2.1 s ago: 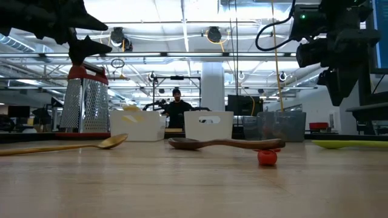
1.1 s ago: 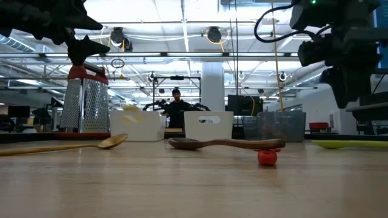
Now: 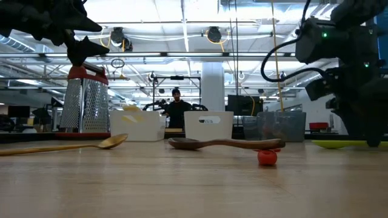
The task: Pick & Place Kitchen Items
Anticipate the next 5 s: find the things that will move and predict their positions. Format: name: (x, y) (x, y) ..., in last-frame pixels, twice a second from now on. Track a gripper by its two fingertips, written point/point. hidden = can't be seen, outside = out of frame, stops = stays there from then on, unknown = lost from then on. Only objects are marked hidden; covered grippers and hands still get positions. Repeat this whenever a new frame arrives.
green plastic spoon: (354, 144) (354, 144) (354, 144) (352, 142) (338, 129) (295, 84) (251, 38) (221, 26) (209, 53) (206, 71) (207, 78)
robot's right gripper: (373, 144)/(358, 142) (377, 156)/(362, 153) (368, 156)/(358, 152) (354, 153)/(352, 151) (347, 147)/(347, 147) (288, 89)/(289, 90) (229, 37)/(230, 38) (205, 28)/(206, 29) (202, 69)/(202, 70) (200, 86)/(201, 87) (201, 88)/(202, 89)

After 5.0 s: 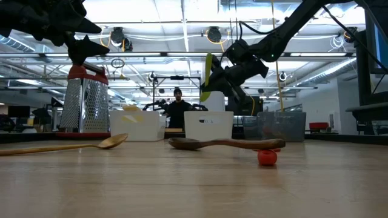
green plastic spoon: (207, 78) (207, 85) (202, 94) (187, 123) stops
robot's right gripper: (201, 88)/(202, 89) (202, 95)/(203, 96) (202, 96)/(204, 99) (205, 99)/(208, 103) (196, 84)/(199, 89) (186, 49)/(187, 55) (207, 43)/(209, 50) (207, 43)/(208, 51) (199, 54)/(201, 60) (190, 54)/(192, 60) (185, 51)/(193, 69)

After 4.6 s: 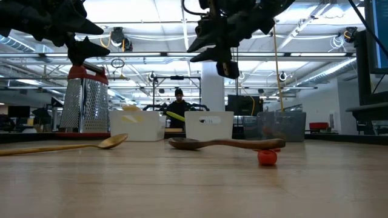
robot's right gripper: (190, 52)/(192, 60) (185, 55)/(196, 74) (178, 51)/(191, 72) (204, 51)/(223, 70) (212, 49)/(232, 72) (201, 79)/(222, 99) (179, 64)/(198, 86) (169, 53)/(185, 76) (195, 48)/(213, 67) (203, 104)/(224, 117) (198, 131)/(221, 141)

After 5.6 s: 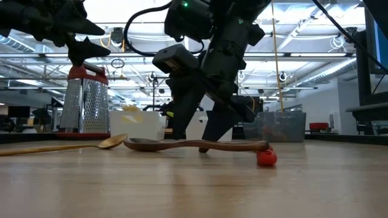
dark wooden spoon: (195, 145) (195, 145) (195, 145) (199, 145) (214, 146) (222, 147) (220, 146) (191, 105) (199, 62) (201, 66) (200, 82)
red silicone spoon: (265, 155) (265, 155) (265, 155) (265, 155) (266, 155) (273, 154) (300, 154) (306, 154) stops
robot's left gripper: (111, 52)/(105, 33) (111, 52)/(105, 33) (111, 52)/(105, 33) (112, 54)/(108, 37) (112, 54)/(108, 37) (112, 54)/(108, 37) (112, 54)/(108, 37) (112, 54)/(108, 37) (114, 49)/(110, 31) (117, 39)/(112, 20) (117, 38)/(113, 18)
robot's right gripper: (183, 154)/(207, 164) (181, 155)/(205, 164) (186, 160)/(209, 166) (200, 164)/(221, 164) (220, 165)/(237, 159) (223, 162)/(228, 161) (207, 151)/(210, 151) (177, 108)/(179, 110) (191, 63)/(193, 64) (208, 62)/(209, 63) (198, 88)/(199, 90)

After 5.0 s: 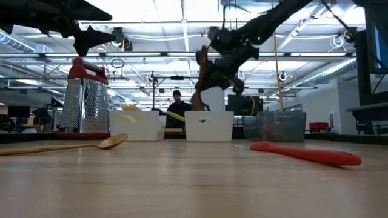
dark wooden spoon: (200, 82) (200, 102) (200, 116) stops
robot's right gripper: (198, 88)/(199, 90) (201, 101)/(203, 103) (201, 100)/(206, 105) (196, 87)/(200, 92) (196, 62)/(200, 67) (227, 53)/(231, 57) (263, 66)/(269, 70) (274, 85)/(291, 92) (271, 82)/(296, 94) (266, 75)/(293, 89) (273, 128)/(303, 134)

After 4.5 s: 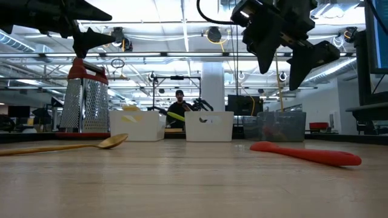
red silicone spoon: (306, 154) (306, 154) (309, 154) (313, 154) (303, 149) (282, 131) (252, 96) (221, 61) (206, 54) (210, 85) (206, 106)
robot's right gripper: (266, 75)/(293, 89) (273, 128)/(303, 134) (296, 179)/(327, 176) (316, 180)/(323, 179) (307, 166)/(309, 166) (282, 143)/(283, 143) (237, 117)/(239, 118) (196, 52)/(197, 53) (201, 54)/(202, 55) (209, 88)/(210, 89) (208, 101)/(209, 103)

